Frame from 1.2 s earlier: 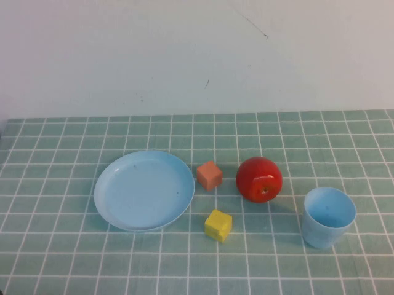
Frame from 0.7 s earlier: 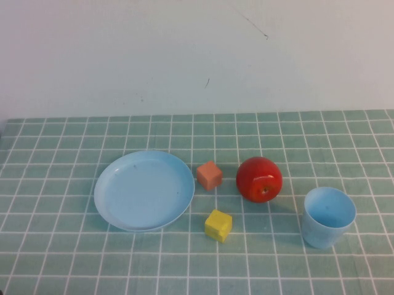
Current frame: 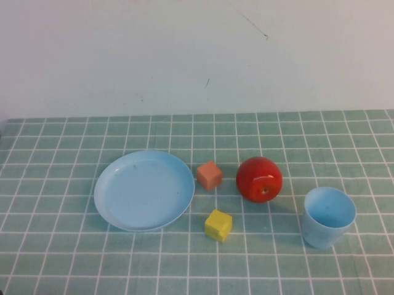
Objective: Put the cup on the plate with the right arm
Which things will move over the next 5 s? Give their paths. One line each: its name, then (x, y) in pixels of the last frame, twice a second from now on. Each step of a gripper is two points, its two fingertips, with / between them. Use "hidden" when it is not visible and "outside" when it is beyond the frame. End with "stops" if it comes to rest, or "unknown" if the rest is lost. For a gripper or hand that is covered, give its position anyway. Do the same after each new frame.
light blue cup: (328, 218) (328, 218) (328, 218) (328, 218) (328, 218) (328, 218) (328, 218) (328, 218) (328, 218) (327, 218) (279, 206)
robot's right gripper: outside outside outside outside outside outside (372, 176)/(372, 176) (345, 188)/(347, 187) (344, 190)/(365, 178) (343, 207)/(351, 203) (301, 132)/(302, 131)

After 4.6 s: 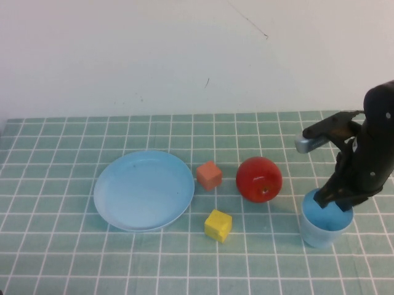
light blue cup: (326, 218) (267, 203) (208, 188) (162, 176) (167, 177) (172, 175) stops
robot's right gripper: (343, 203)/(346, 202) (282, 115)/(283, 115) (188, 147)/(188, 147) (175, 160)/(177, 159) (174, 151)/(181, 145) (192, 52)/(192, 52) outside (345, 4)/(345, 4) outside outside outside

